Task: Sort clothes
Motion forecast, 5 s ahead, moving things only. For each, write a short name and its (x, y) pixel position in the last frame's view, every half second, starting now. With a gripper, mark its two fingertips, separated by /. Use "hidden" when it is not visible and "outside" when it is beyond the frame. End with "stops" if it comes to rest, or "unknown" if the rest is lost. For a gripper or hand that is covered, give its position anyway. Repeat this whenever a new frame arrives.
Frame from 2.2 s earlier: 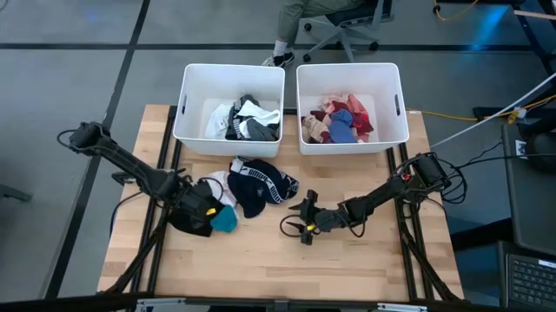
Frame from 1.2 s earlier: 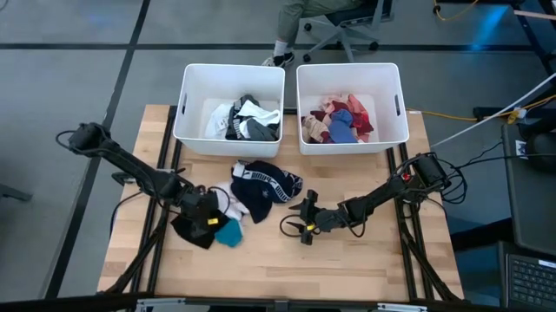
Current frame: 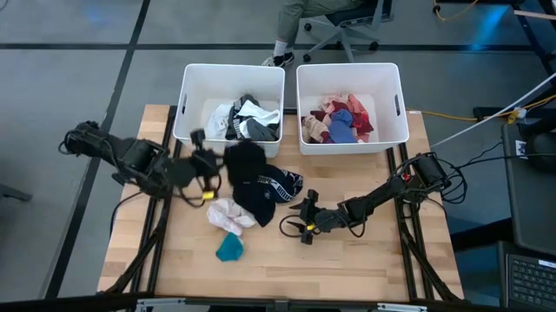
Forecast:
black garment: (245, 164) (240, 110) (233, 107) (231, 112) stops
pale pink garment: (230, 215) (230, 215) (230, 215) (230, 215) (230, 215) (230, 215) (230, 215) (230, 215) (235, 215) (248, 212) (259, 203)
robot's left gripper: (232, 165)/(233, 166) (230, 106)/(230, 107) (227, 93)/(228, 94) (228, 105)/(230, 108) (226, 100)/(232, 109) (234, 160)/(233, 170) (230, 204)/(227, 214) (227, 213)/(225, 223) (231, 214)/(230, 219) (238, 215)/(238, 216) (253, 203)/(253, 204)

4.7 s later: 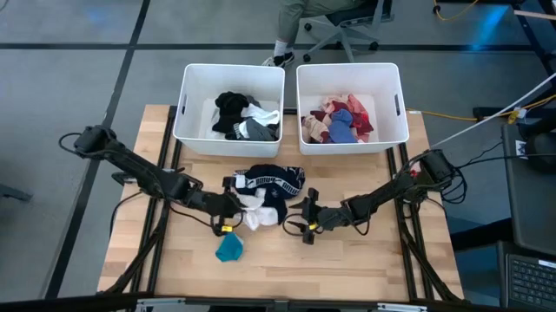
pale pink garment: (255, 210) (261, 199) (265, 192) (262, 192) (263, 193) (273, 179) (314, 120) (339, 104) (341, 114) stops
robot's left gripper: (245, 210)/(244, 211) (257, 197)/(257, 198) (262, 192)/(262, 193) (261, 192)/(262, 193) (261, 190)/(261, 194) (241, 181)/(241, 190) stops
robot's right gripper: (287, 222)/(289, 208) (277, 220)/(279, 204) (268, 205)/(270, 189) (260, 201)/(261, 191) (261, 195)/(261, 193) (270, 183)/(271, 182) (313, 120)/(314, 118) (342, 92)/(343, 91) (339, 110)/(340, 109) (334, 110)/(344, 102) (315, 136)/(323, 121)

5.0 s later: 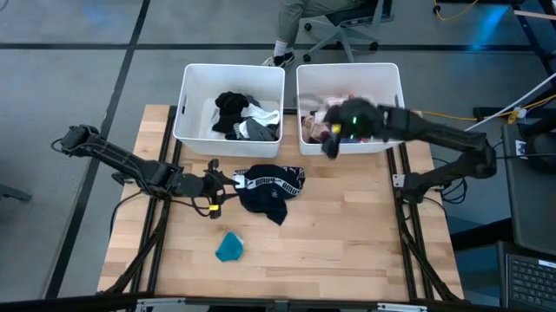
navy garment with lettered band: (269, 190) (269, 190) (269, 190) (269, 190) (273, 190) (294, 184) (287, 168) (310, 126) (317, 114) (319, 110) (320, 106)
robot's right gripper: (315, 136)/(323, 121) (293, 187)/(296, 169) (277, 193)/(281, 176) (278, 190)/(282, 177) (280, 185)/(281, 184) (287, 171)/(288, 171) (295, 152)/(295, 152) (314, 100)/(315, 100) (351, 56)/(351, 55) (326, 85)/(326, 85) (320, 98)/(326, 93)

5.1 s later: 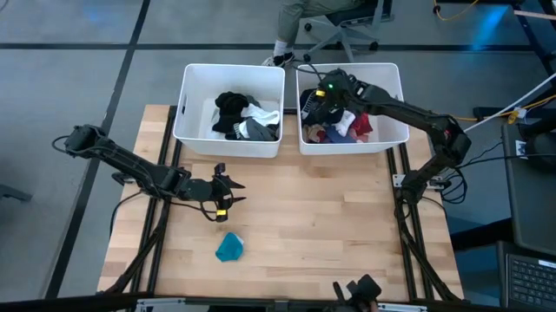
teal sock: (229, 248) (229, 248) (229, 248) (229, 248) (229, 248) (233, 245) (240, 240) (253, 219) (290, 153) (334, 97) hidden
robot's right gripper: (320, 98)/(329, 92) (305, 123)/(316, 107) (280, 196)/(282, 176) (265, 230)/(262, 211) (242, 245)/(236, 227) (237, 250)/(234, 235) (239, 240)/(238, 238) (256, 225)/(256, 224) (299, 151)/(300, 150) (349, 93)/(350, 92) (361, 94)/(369, 91)

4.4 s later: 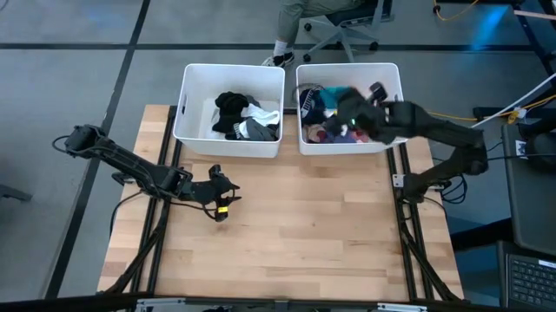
teal sock: (334, 97) hidden hidden (362, 114) stops
robot's left gripper: (239, 189)/(241, 197) (239, 189)/(241, 197) (239, 189)/(240, 197) (236, 184)/(236, 194) (227, 182)/(227, 191) (223, 180)/(223, 185) (219, 189)/(219, 189) (221, 174)/(221, 174) stops
robot's right gripper: (340, 100)/(342, 99) (363, 90)/(368, 89) (346, 95)/(360, 88) (306, 149)/(306, 148) (316, 185)/(316, 184) (330, 187)/(330, 187) (341, 193)/(341, 192) (340, 186)/(340, 185) (348, 181)/(348, 180) stops

